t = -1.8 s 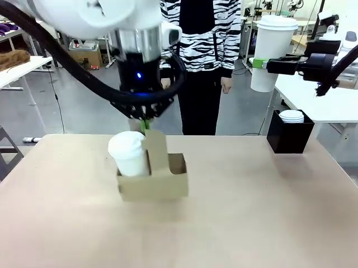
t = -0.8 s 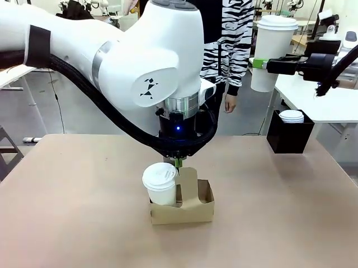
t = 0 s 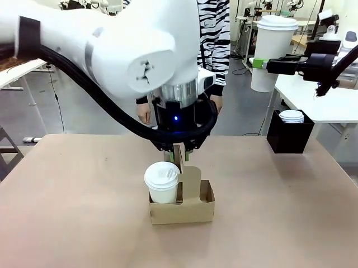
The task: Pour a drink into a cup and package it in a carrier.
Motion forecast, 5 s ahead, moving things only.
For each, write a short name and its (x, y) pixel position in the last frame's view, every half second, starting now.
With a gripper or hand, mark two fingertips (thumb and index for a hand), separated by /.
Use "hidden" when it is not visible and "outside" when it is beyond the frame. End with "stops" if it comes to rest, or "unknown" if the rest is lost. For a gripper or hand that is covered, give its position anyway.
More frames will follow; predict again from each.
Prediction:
white lidded paper cup: (272, 53) (244, 84) (237, 100) (230, 117) (220, 133) (204, 147) (205, 162) (204, 171) (203, 178) (202, 181) (201, 184)
hand on the left: (149, 120)/(147, 124) (154, 122)/(152, 126) (156, 129)/(154, 134) (158, 136)/(155, 142) (160, 142)/(156, 148) outside (169, 139)/(166, 145) (168, 136)/(165, 142) (164, 137)/(161, 143) stops
hand on the right: (214, 111)/(215, 115) (219, 118)/(220, 122) outside outside outside outside (239, 133)/(242, 138) (241, 136)/(243, 141) (233, 134)/(235, 139) (229, 134)/(231, 139) (228, 134)/(231, 139)
robot's left gripper: (192, 158)/(172, 158) (173, 123)/(143, 123) (98, 111)/(78, 108) (93, 132)/(82, 122) (87, 136)/(78, 124) (60, 164)/(60, 146) (58, 169)/(61, 149) stops
robot's right gripper: (262, 60)/(254, 63) (236, 87)/(232, 92) (213, 119)/(218, 132) (209, 132)/(216, 146) (204, 135)/(212, 149) (186, 148)/(197, 161) (188, 165)/(202, 177) (187, 174)/(201, 187) (187, 182)/(200, 196) (187, 182)/(202, 198) (193, 177)/(210, 194)

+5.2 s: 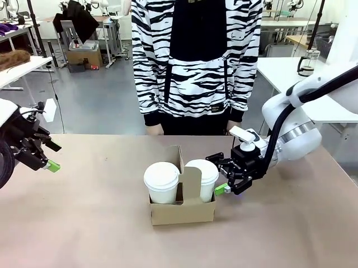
brown cardboard cup carrier: (182, 194) (182, 194) (182, 194) (182, 194) (182, 194) (182, 194) (182, 194) (182, 194) (181, 190) (197, 157) (217, 118)
white lidded paper cup: (163, 188) (163, 188) (163, 188) (163, 188) (163, 188) (163, 188) (163, 188) (163, 188) (161, 183) (186, 150) (218, 111)
white lidded paper cup: (201, 185) (201, 185) (201, 185) (201, 185) (201, 185) (201, 185) (201, 185) (201, 185) (200, 181) (210, 146) (222, 104)
hand on the left: (162, 138)/(159, 143) (162, 137)/(158, 143) (161, 137)/(157, 142) (161, 138)/(158, 143) (162, 137)/(158, 143) (163, 135)/(160, 140) (171, 122)/(168, 127) (181, 145)/(174, 155) (186, 160)/(182, 168) (206, 128)/(206, 134) (229, 87)/(233, 91)
robot's right gripper: (198, 173)/(215, 191) (230, 145)/(242, 160) (280, 133)/(279, 144) (318, 147)/(310, 155) stops

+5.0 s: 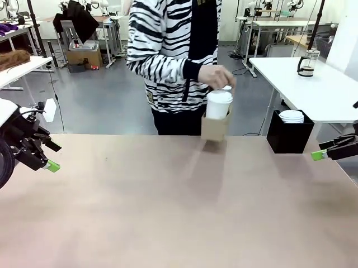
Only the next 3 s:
brown cardboard cup carrier: (217, 118) (251, 90) (289, 73) (314, 69) (319, 69) stops
white lidded paper cup: (218, 111) (257, 86) (298, 70) hidden hidden hidden hidden
white lidded paper cup: (222, 104) (248, 81) (282, 69) (307, 67) (314, 68) stops
hand on the left: (229, 87)/(233, 91) (261, 65)/(265, 66) (299, 53)/(302, 53) (326, 51)/(329, 51) (320, 59)/(321, 62) (288, 83)/(286, 87) (261, 104)/(258, 107)

